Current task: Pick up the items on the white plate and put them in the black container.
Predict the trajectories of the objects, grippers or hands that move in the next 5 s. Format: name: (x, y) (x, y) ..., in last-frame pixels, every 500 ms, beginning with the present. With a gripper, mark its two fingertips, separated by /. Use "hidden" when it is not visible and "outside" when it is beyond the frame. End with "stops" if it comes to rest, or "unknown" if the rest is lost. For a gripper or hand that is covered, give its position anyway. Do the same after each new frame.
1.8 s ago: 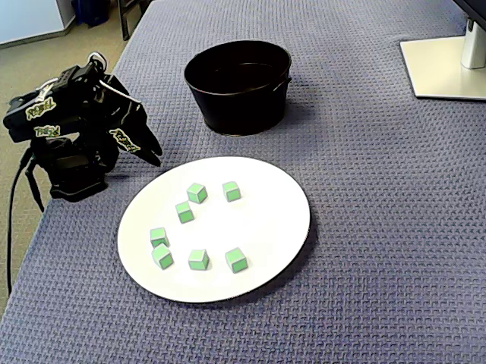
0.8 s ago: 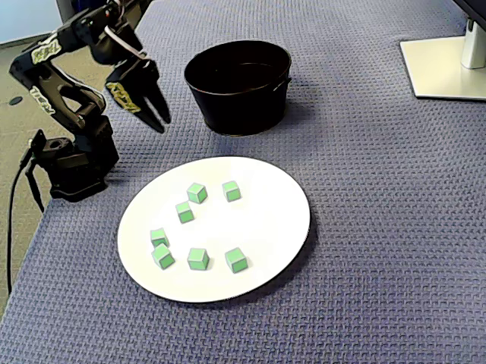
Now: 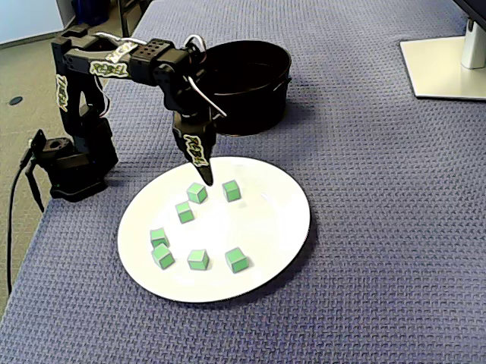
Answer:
green cube: (232, 191) (232, 191) (232, 191) (249, 158) (264, 131) hidden (248, 80) hidden hidden hidden hidden
gripper: (214, 189)/(218, 170) (229, 200)/(231, 180) (238, 209)/(240, 193) (234, 210)/(234, 208) (264, 99)/(266, 97) outside (247, 91)/(248, 89) (236, 61)/(243, 45) (201, 99)/(218, 79) (192, 151)/(185, 134) (204, 192)/(192, 174)

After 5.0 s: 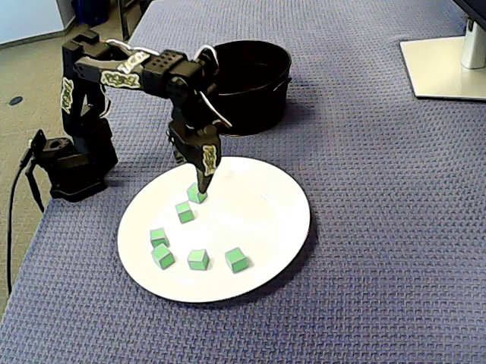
green cube: (197, 193) (197, 193) (197, 193) (201, 194) (238, 146) hidden hidden (249, 81) (255, 90) stops
gripper: (204, 192)/(192, 174) (208, 206)/(197, 188) (205, 204)/(197, 191) (206, 204)/(205, 202) (227, 182)/(227, 180) outside (249, 43)/(249, 41) (245, 73)/(255, 51) (204, 99)/(233, 72) (162, 186)/(193, 180) (166, 213)/(192, 209)

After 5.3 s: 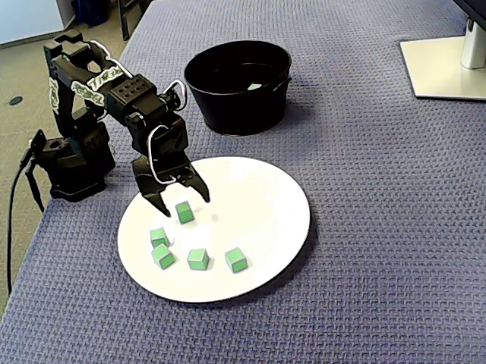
green cube: (185, 212) (180, 214) (188, 171) (211, 122) (236, 90) hidden hidden hidden hidden hidden hidden
gripper: (170, 219)/(195, 215) (169, 222)/(178, 220) (178, 213)/(181, 212) (224, 4)/(225, 1) (237, 71)/(238, 68) (226, 38)/(240, 10) (140, 137)/(178, 114) (132, 213)/(172, 216) (141, 238)/(175, 238) (144, 244)/(170, 243) (146, 244)/(149, 243)

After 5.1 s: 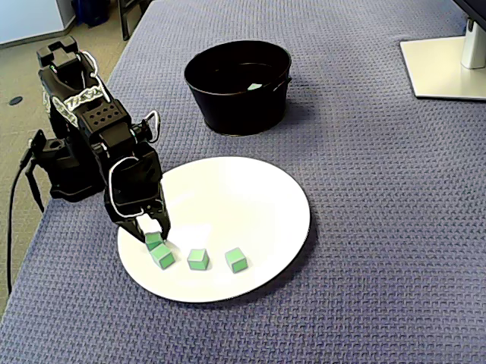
green cube: (154, 242) hidden hidden hidden (238, 97) stops
green cube: (163, 256) (168, 260) (174, 265) (174, 265) (174, 265) (174, 265) (174, 265) (174, 265) (173, 264) (172, 262) hidden
gripper: (146, 244)/(149, 244) (160, 176)/(163, 174) outside (238, 80)/(239, 79) (209, 39)/(223, 16) (141, 174)/(162, 152) (156, 259)/(183, 233) (164, 276)/(186, 253) (166, 285)/(178, 273) (167, 276)/(170, 274) outside

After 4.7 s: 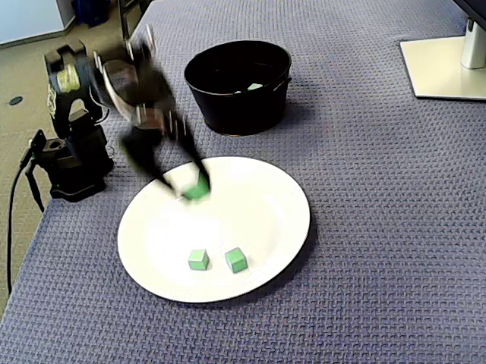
green cube: (197, 189) hidden (244, 55) hidden hidden hidden hidden hidden hidden hidden hidden
green cube: (198, 259) (198, 259) (198, 259) (198, 259) (198, 259) (198, 259) (198, 259) (198, 259) (198, 259) (190, 263) (181, 172)
gripper: (189, 210)/(192, 208) outside (241, 67)/(243, 65) (231, 62)/(254, 37) (157, 35)/outside (158, 196)/(196, 194) (177, 240)/(210, 247) (177, 249)/(202, 253) (179, 254)/(202, 258) (178, 259)/(181, 259) (171, 234)/(174, 234)

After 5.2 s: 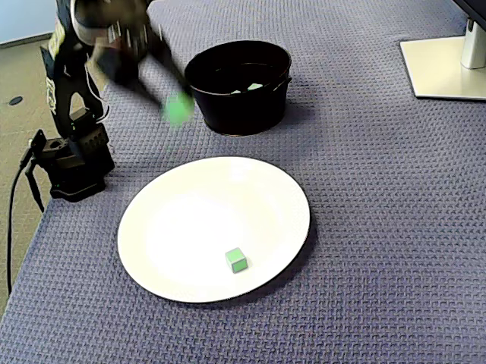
green cube: (178, 109) (238, 0) hidden hidden hidden hidden hidden hidden hidden hidden hidden
green cube: (236, 260) (236, 260) (236, 260) (236, 260) (236, 260) (236, 260) (232, 262) (228, 264) (223, 266) hidden hidden
gripper: (172, 128)/(175, 126) (236, 8)/(237, 6) (231, 83)/(233, 80) (234, 34)/(252, 8) (235, 167)/(267, 145) (225, 246)/(256, 230) (222, 273)/(249, 260) (221, 283)/(243, 273) (215, 277)/(218, 275) (196, 77)/(198, 73) outside

